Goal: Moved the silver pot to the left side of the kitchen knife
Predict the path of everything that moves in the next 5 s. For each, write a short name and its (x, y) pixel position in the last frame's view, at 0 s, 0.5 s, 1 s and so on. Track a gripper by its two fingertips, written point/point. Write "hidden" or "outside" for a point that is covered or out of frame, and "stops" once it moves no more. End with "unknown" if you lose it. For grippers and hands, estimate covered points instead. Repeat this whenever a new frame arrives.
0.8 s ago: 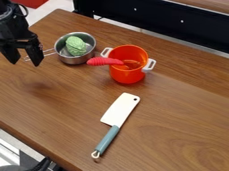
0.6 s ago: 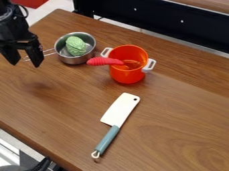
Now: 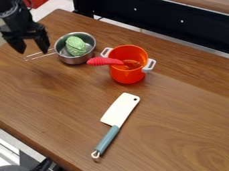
silver pot with wire handle: (74, 49) (74, 49) (74, 49) (74, 49) (74, 49) (74, 49) (74, 49) (69, 49) (54, 53) (50, 74) (55, 92)
green bumpy gourd: (76, 46) (76, 46) (76, 46) (76, 46) (76, 46) (76, 46) (75, 47) (70, 47) (53, 50) (48, 71) (54, 90)
black robot gripper: (22, 53)/(45, 53) (31, 56)/(55, 50) (39, 66)/(60, 52) (45, 67)/(65, 52) (46, 70)/(64, 55) (51, 70)/(67, 57) (57, 65)/(65, 59) (56, 61)/(59, 59) (37, 64)/(41, 61) (27, 84)/(32, 81) (30, 102)/(35, 99)

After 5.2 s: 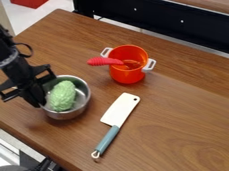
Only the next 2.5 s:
silver pot with wire handle: (64, 97) (74, 100) (74, 101) stops
green bumpy gourd: (63, 96) (73, 98) (73, 100) stops
black robot gripper: (38, 107)/(44, 104) (49, 110)/(55, 107) (48, 111)/(55, 107) (40, 112)/(59, 103) (27, 105)/(54, 93) (15, 88)/(45, 78)

